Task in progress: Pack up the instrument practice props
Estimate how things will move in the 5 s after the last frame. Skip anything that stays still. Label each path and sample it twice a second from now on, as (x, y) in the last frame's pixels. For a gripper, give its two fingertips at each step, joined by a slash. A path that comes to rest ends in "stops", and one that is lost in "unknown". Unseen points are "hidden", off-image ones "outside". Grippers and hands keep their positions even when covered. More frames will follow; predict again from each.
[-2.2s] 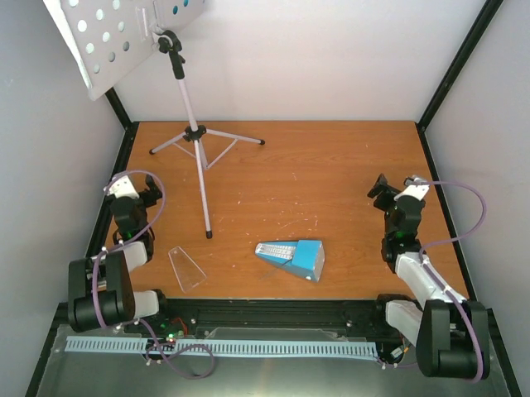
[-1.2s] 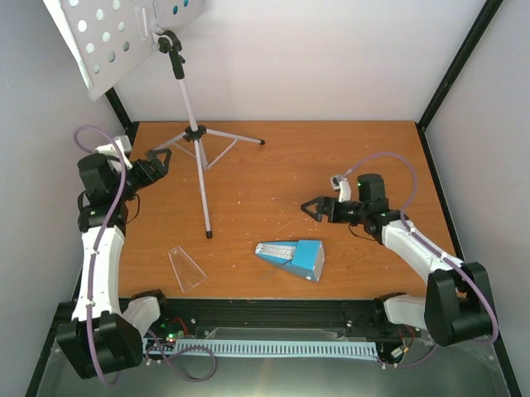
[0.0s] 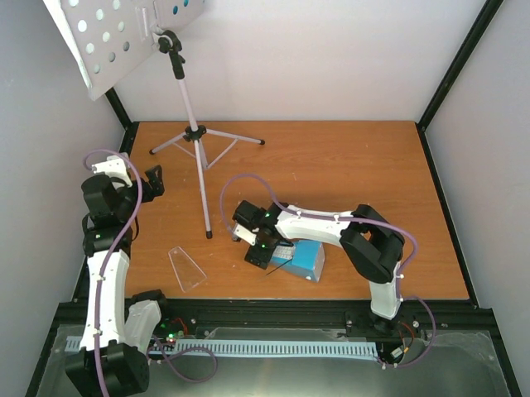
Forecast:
blue metronome: (294, 258) (295, 256) (292, 231) (289, 205) (290, 200) (290, 200) (291, 200) (291, 200) (289, 200) (275, 203) (273, 203)
robot's right gripper: (255, 264)/(265, 241) (262, 256)/(269, 240) (264, 212)/(276, 201) (270, 180)/(286, 173) (273, 177)/(291, 172) (276, 165)/(310, 156) (328, 174)/(357, 178) (309, 198)/(323, 205) (296, 205)/(308, 205) (276, 217)/(288, 212) (282, 204)/(300, 188)

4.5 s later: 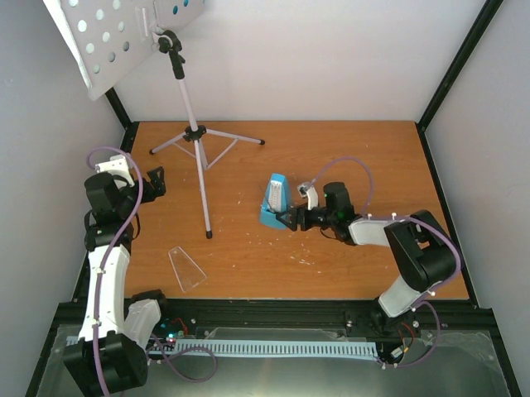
robot's left gripper: (132, 176)/(161, 169) (130, 175)/(160, 168) (130, 175)/(160, 168) (130, 175)/(160, 168) (130, 174)/(160, 167) (134, 174)/(163, 168) (135, 174)/(164, 168) (134, 174)/(163, 168) (132, 173)/(162, 168) (134, 173)/(164, 170) (153, 171)/(182, 174)
robot's right gripper: (276, 217)/(288, 212) (282, 204)/(300, 188) (274, 201)/(291, 180) (265, 197)/(282, 176) (267, 193)/(280, 177) (268, 195)/(279, 180) (269, 195)/(279, 182) (271, 197)/(280, 185) (271, 196)/(280, 185) (267, 197)/(281, 181) (289, 181)/(307, 162)

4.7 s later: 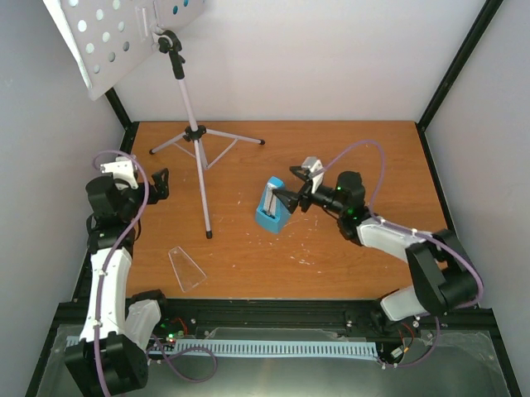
blue metronome: (274, 206) (274, 206) (274, 206) (274, 206) (274, 206) (274, 206) (274, 206) (274, 206) (276, 206) (280, 209) (283, 213)
robot's left gripper: (136, 173)/(166, 170) (191, 175)/(215, 189) (239, 185)/(255, 202) (250, 190)/(263, 206) (259, 186)/(271, 204) (263, 190)/(273, 205) (265, 187)/(275, 201) (267, 189)/(275, 200) (269, 190)/(275, 200) (274, 191)/(283, 207) (262, 204)/(277, 219)
robot's right gripper: (273, 191)/(289, 170) (293, 183)/(313, 167) (303, 185)/(326, 174) (301, 189)/(323, 177) (301, 200)/(322, 187) (303, 200)/(324, 187) (301, 201)/(321, 189) (301, 200)/(321, 188) (301, 201)/(320, 189) (301, 201)/(321, 190) (308, 205)/(327, 198)

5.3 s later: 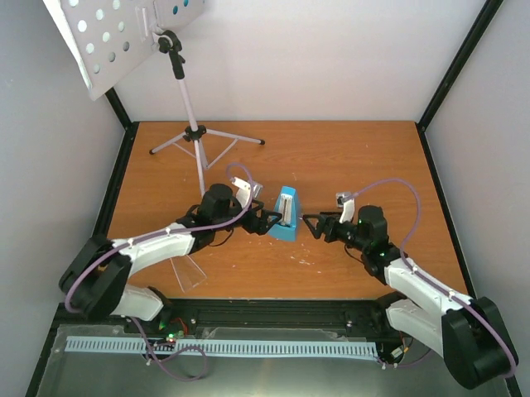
robot's left gripper: (264, 205)/(282, 216) (265, 209)/(284, 219) (265, 215)/(283, 225) (269, 219)/(286, 230) (276, 224)/(289, 236) (225, 201)/(247, 205) (176, 247)/(199, 228) (166, 262)/(181, 243) (169, 263)/(178, 251) (173, 266)/(179, 259) (182, 261)/(185, 258)
robot's right gripper: (304, 216)/(319, 214) (295, 226)/(310, 224) (292, 219)/(302, 218) (290, 219)/(301, 217) (305, 214)/(322, 212) (319, 208)/(347, 205) (323, 202)/(353, 199) stops

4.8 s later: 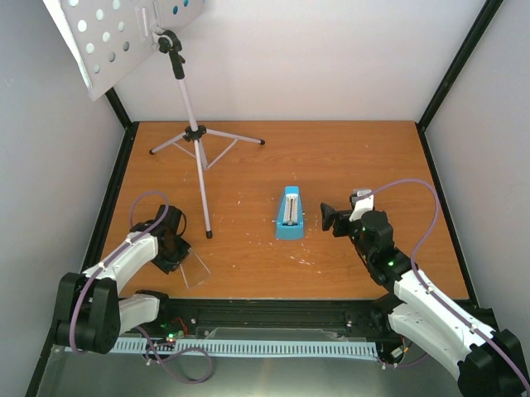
clear plastic metronome cover: (191, 267) (197, 263) (201, 256) (228, 243) (255, 230) (274, 225) (274, 232) (274, 232) (274, 234) (276, 238) (288, 240)
robot's left gripper: (178, 263)/(182, 259) (185, 263)/(193, 255) (191, 259)/(191, 259) (191, 246)/(192, 245) (244, 222)/(245, 222) (275, 212)/(275, 212) (276, 219)/(276, 220) (277, 219)/(277, 220) (277, 220)/(277, 221) (277, 216)/(277, 223) (255, 212)/(266, 222)
robot's right gripper: (322, 204)/(352, 202) (322, 204)/(352, 202) (324, 203)/(353, 201) (328, 200)/(358, 199) (309, 197)/(331, 186) (295, 215)/(297, 197) (279, 213)/(277, 200) (271, 216)/(271, 204) (271, 217)/(271, 208) (272, 220)/(271, 211) (283, 224)/(289, 214)

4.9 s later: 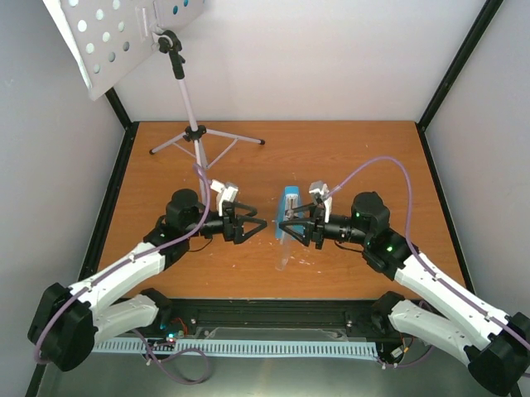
clear plastic metronome cover: (286, 241) (304, 234) (316, 229) (314, 225) (311, 221) (305, 217) (304, 215) stops
robot's left gripper: (257, 211)/(266, 224) (265, 224)/(277, 230) (276, 228)/(287, 232) (287, 227)/(297, 233) (237, 167)/(254, 174) (194, 172)/(221, 176) (188, 171)/(217, 176) stops
robot's right gripper: (280, 224)/(285, 214) (302, 217)/(314, 211) (314, 212)/(328, 207) (316, 213)/(330, 209) (306, 205)/(320, 197) (299, 206)/(314, 198) stops

